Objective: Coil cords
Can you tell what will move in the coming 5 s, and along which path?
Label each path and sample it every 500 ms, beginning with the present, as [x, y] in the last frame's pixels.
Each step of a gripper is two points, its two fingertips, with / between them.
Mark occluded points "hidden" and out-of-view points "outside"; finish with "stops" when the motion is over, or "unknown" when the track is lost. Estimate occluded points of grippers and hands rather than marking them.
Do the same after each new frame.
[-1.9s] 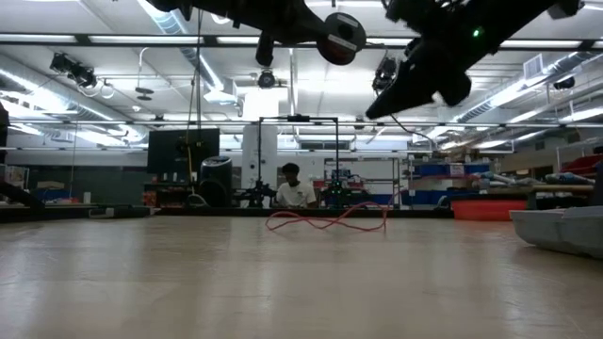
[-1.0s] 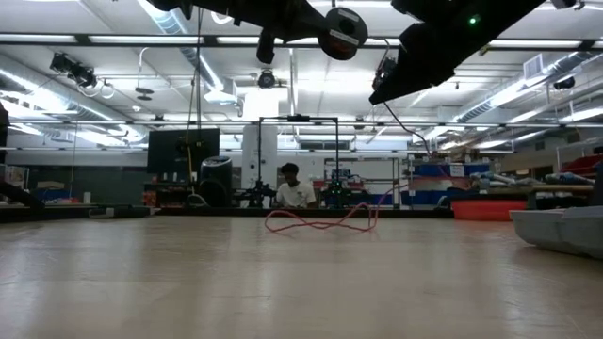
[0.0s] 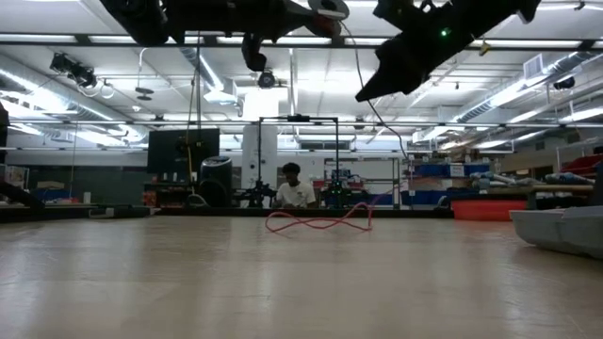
black wire spool: [327, 13] [327, 29] [327, 45] [327, 60] [329, 59] [331, 58] [333, 51] [340, 41] [345, 36] [346, 32] [344, 37]
red cord: [367, 179] [361, 181] [354, 183] [347, 185] [350, 186] [353, 188] [355, 187] [360, 186] [371, 184] [379, 180] [379, 180]
robot's left gripper: [315, 15]/[315, 15] [316, 29]/[316, 29] [315, 49]/[315, 49] [317, 60]/[317, 60] [320, 57]/[320, 57] [320, 56]/[321, 56] [322, 51]/[323, 50] [332, 39]/[332, 38] [338, 28]/[338, 28] [339, 24]/[339, 23] [338, 21]/[339, 20]
robot's right gripper: [359, 98]/[359, 98] [328, 90]/[328, 90] [308, 79]/[308, 79] [307, 78]/[307, 78] [325, 59]/[322, 60] [384, 42]/[377, 37] [387, 67]/[380, 59] [366, 31]/[363, 28] outside [345, 11]/[344, 13] [344, 27]/[344, 27]

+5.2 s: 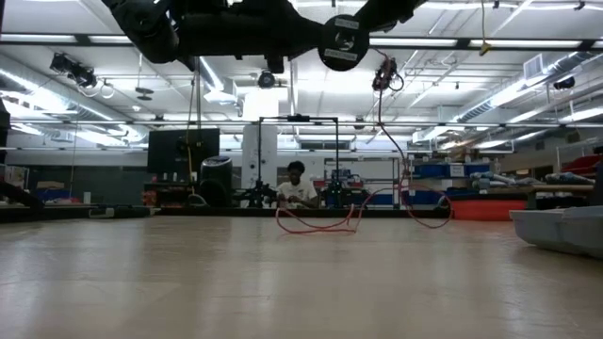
black wire spool: [343, 42] [347, 51] [344, 19] [323, 0] [313, 0] hidden [319, 0] hidden hidden [313, 0] [301, 3]
red cord: [379, 181] [379, 183] [368, 165] [346, 150] [341, 148] [341, 149] [341, 149] [337, 148] [337, 149] [339, 154] [329, 162]
robot's left gripper: [337, 31]/[337, 30] [334, 42]/[339, 33] [336, 48]/[340, 37] [337, 39]/[340, 27] [339, 35]/[340, 28] [337, 44]/[338, 38] [337, 44]/[338, 35] [337, 39]/[339, 31] [335, 59]/[337, 51] [337, 30]/[338, 20] [337, 39]/[338, 30]
robot's right gripper: [343, 34]/[343, 34] [346, 40]/[346, 40] [349, 3]/[349, 3] outside outside outside outside outside outside outside outside

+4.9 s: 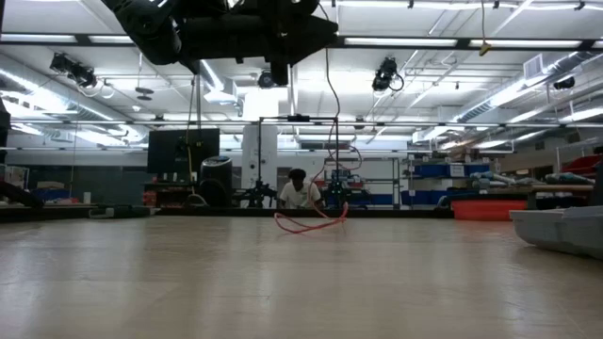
black wire spool: [298, 0] [313, 13] [305, 0] [304, 0] [320, 0] [335, 21] [337, 73] [301, 62] [293, 37] [295, 32] [298, 22]
red cord: [328, 160] [332, 168] [331, 160] [331, 159] [330, 164] [323, 168] [322, 165] [322, 168] [318, 166] [317, 168] [324, 165]
robot's left gripper: [337, 35]/[338, 26] [337, 39]/[338, 30] [336, 41]/[338, 32] [337, 45]/[338, 40] [328, 68]/[328, 68] [312, 75]/[312, 75] [319, 50]/[319, 50] [322, 41]/[322, 41] [319, 48]/[319, 48] [314, 63]/[314, 62] [306, 81]/[309, 78]
robot's right gripper: outside [320, 3]/[320, 3] outside outside outside [352, 2]/[352, 2] [339, 57]/[339, 57] [308, 50]/[308, 50] [301, 20]/[301, 20] [304, 12]/[304, 12] [301, 2]/[301, 2]

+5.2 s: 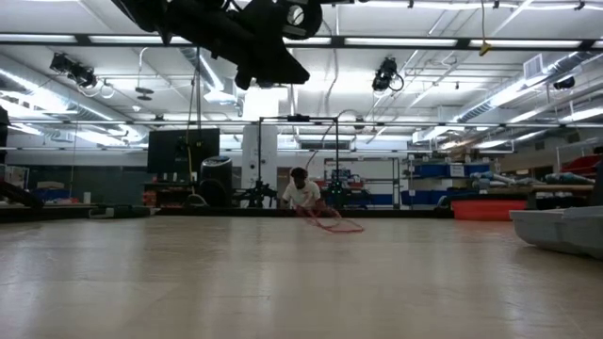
black wire spool: [299, 16] [321, 5] [331, 9] [341, 14] [351, 18] [358, 31] [365, 44] [357, 37] [350, 31] [345, 28] [339, 25]
red cord: [330, 162] [334, 158] [343, 158] [351, 158] [360, 158] [366, 165] [371, 171] [373, 168] [372, 164] [364, 159] [356, 154]
robot's left gripper: [306, 80]/[309, 77] [306, 81]/[309, 78] [321, 35]/[323, 32] [325, 22]/[325, 18] [324, 33]/[324, 27] [325, 32]/[325, 26] [326, 31]/[326, 26] [338, 36]/[339, 31] [339, 48]/[339, 48] [330, 45]/[330, 45] [328, 36]/[328, 36]
robot's right gripper: outside outside [341, 3]/[341, 3] [344, 1]/[344, 1] [349, 3]/[349, 4] [367, 15]/[367, 15] [366, 31]/[366, 31] [355, 12]/[355, 12] [349, 17]/[348, 18] [397, 43]/[398, 43] [380, 61]/[383, 61]

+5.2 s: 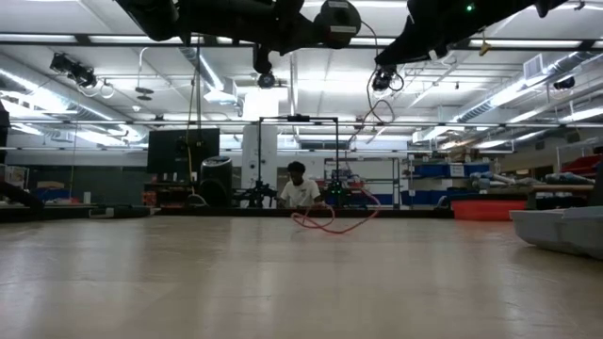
black wire spool: [337, 24] [338, 21] [339, 22] [342, 28] [344, 35] [345, 41] [345, 41] [345, 33] [348, 28] [351, 23] [351, 16]
red cord: [352, 153] [355, 151] [353, 153] [345, 157] [338, 162] [337, 161] [343, 158] [349, 157] [353, 154] [357, 152] [357, 148]
robot's left gripper: [328, 35]/[328, 35] [329, 32]/[329, 32] [329, 33]/[329, 33] [329, 30]/[329, 30] [333, 42]/[333, 42] [338, 56]/[338, 56] [336, 53]/[336, 53] [342, 38]/[342, 38] [344, 36]/[344, 36] [345, 28]/[345, 28] [343, 38]/[344, 36]
robot's right gripper: [377, 61]/[380, 62] [365, 71]/[368, 72] [365, 76]/[367, 76] [364, 83]/[365, 83] [328, 85]/[328, 85] [337, 78]/[337, 78] [384, 75]/[385, 75] outside outside [362, 2]/[362, 6] [362, 11]/[362, 11]

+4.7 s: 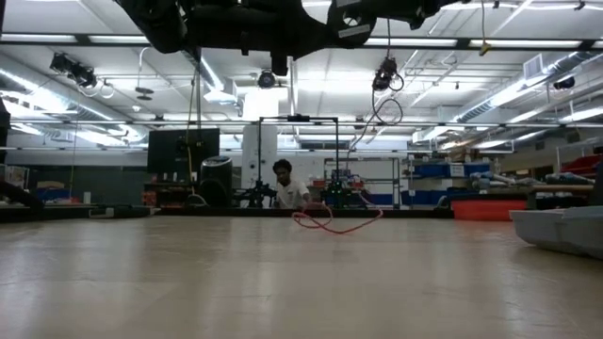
black wire spool: [352, 21] [349, 13] [347, 5] [340, 0] [332, 0] [332, 0] [338, 0] [345, 18] [350, 47] [351, 53] [346, 62]
red cord: [359, 151] [356, 147] [354, 143] [351, 141] [346, 141] [342, 141] [332, 143] [325, 143] [324, 143] [334, 158] [316, 169]
robot's left gripper: [344, 30]/[344, 30] [339, 42]/[342, 36] [350, 30]/[352, 20] [355, 44]/[358, 35] [353, 52]/[357, 43] [353, 60]/[354, 60] [329, 62]/[329, 62] [315, 57]/[315, 57] [318, 44]/[318, 44] [338, 29]/[338, 29] [362, 4]/[362, 4]
robot's right gripper: [359, 12]/[359, 13] [367, 2]/[367, 2] outside outside outside outside outside [357, 5]/[357, 5] [358, 44]/[358, 44] [359, 49]/[359, 49] [353, 58]/[353, 58]

